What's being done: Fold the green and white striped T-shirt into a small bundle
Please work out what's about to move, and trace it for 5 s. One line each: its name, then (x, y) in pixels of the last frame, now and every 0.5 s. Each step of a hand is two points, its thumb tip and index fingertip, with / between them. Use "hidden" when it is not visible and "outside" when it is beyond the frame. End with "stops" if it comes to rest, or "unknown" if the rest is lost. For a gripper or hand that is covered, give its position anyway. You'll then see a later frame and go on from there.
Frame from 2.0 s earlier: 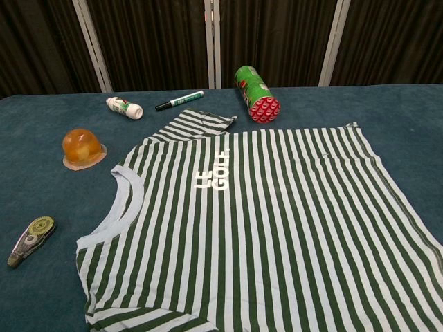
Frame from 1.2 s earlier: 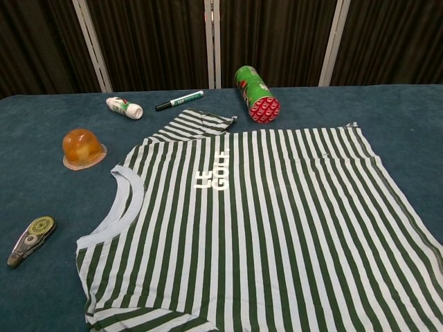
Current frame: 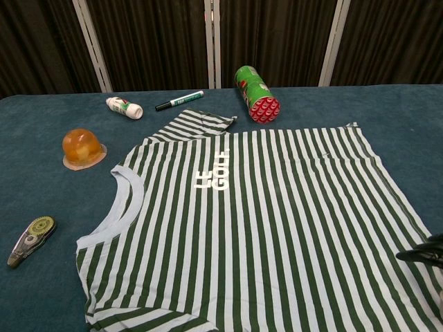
left robot hand: outside outside outside outside (0, 210)/(20, 192) (58, 266)/(75, 251) (79, 305)/(95, 293) (89, 313)/(104, 300) (99, 314)/(111, 303) (103, 308)/(116, 305) (95, 304)/(107, 300)
right robot hand: (442, 331)/(442, 325) (442, 331)/(442, 324) (442, 331)/(442, 317) (442, 322)/(442, 307) (442, 306)/(442, 292) (442, 301)/(442, 288) stops

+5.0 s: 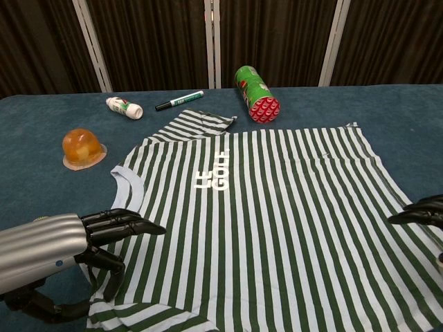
green and white striped T-shirt: (260, 232) (252, 239) (244, 252) (242, 263) (240, 273) (239, 276) (239, 276) (237, 265) (241, 243) (242, 228) (242, 220)
left robot hand: (95, 304)/(107, 300) (58, 324)/(72, 323) (28, 331)/(43, 331) (10, 331)/(26, 331) (0, 331)/(12, 331) (0, 331)/(4, 331) (0, 331)/(12, 331) (32, 310)/(52, 300) (93, 230)/(109, 221) (117, 188)/(130, 179) (120, 171)/(130, 164)
right robot hand: (442, 299)/(442, 285) (442, 322)/(442, 309) (442, 331)/(442, 331) (442, 331)/(442, 331) outside outside outside (442, 284)/(442, 272) (436, 210)/(425, 206) (404, 172)/(392, 174) (378, 161)/(369, 161)

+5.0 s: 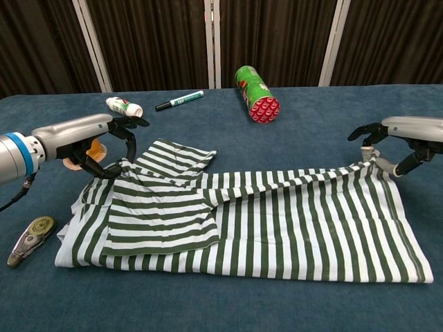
left robot hand: (120, 170)/(130, 163) (119, 170)/(128, 163) (121, 173)/(130, 164) (116, 170)/(134, 131) (105, 148)/(125, 98) (125, 136)/(145, 104) (152, 143)/(173, 122) (160, 152)/(182, 135) (161, 152)/(172, 139) (159, 154)/(166, 142) (160, 152)/(163, 141)
right robot hand: (376, 160)/(368, 160) (371, 157)/(364, 155) (370, 175)/(341, 130) (394, 174)/(356, 116) (430, 148)/(411, 88) outside outside outside outside outside outside

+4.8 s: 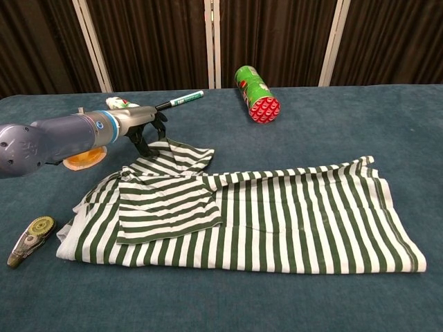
left robot hand: (158, 152)/(161, 141) (162, 153)/(165, 140) (160, 150)/(165, 137) (144, 152)/(151, 141) (129, 160)/(138, 150) (112, 185)/(141, 159) (93, 190)/(155, 137) (77, 188)/(142, 142) (75, 200)/(143, 161) (82, 211)/(150, 179) (85, 213)/(153, 185)

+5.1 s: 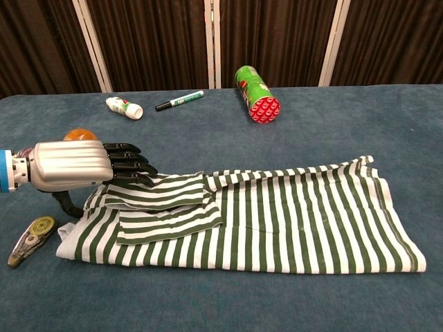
green and white striped T-shirt: (244, 220) (244, 219) (244, 219) (245, 219) (247, 219) (247, 218) (224, 215) (166, 209) (103, 202) (62, 198) (85, 200)
left robot hand: (85, 214)/(154, 185) (90, 211)/(149, 190) (95, 209)/(145, 195) (101, 205)/(145, 195) (107, 201)/(144, 196) (110, 198)/(140, 196) (88, 189)/(118, 188) (37, 172)/(63, 172) (0, 154)/(8, 156) outside (29, 160)/(63, 152)

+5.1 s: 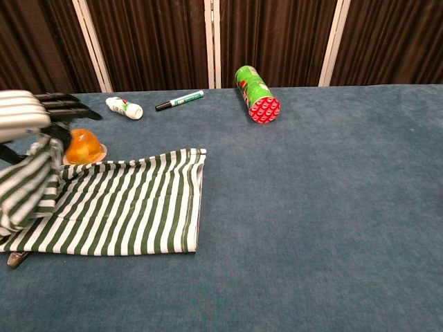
green and white striped T-shirt: (90, 201) (111, 199) (122, 201) (126, 201) (128, 202) (128, 202) (128, 202) (128, 202) (129, 202) stops
left robot hand: (29, 160)/(63, 152) (97, 154)/(126, 147) (131, 167)/(159, 157) (150, 172)/(184, 153) (150, 166)/(203, 105) (95, 174)/(158, 112) (110, 193)/(169, 134) (142, 191)/(200, 130) (172, 201)/(230, 138) (190, 221)/(246, 157) (197, 219)/(252, 151)

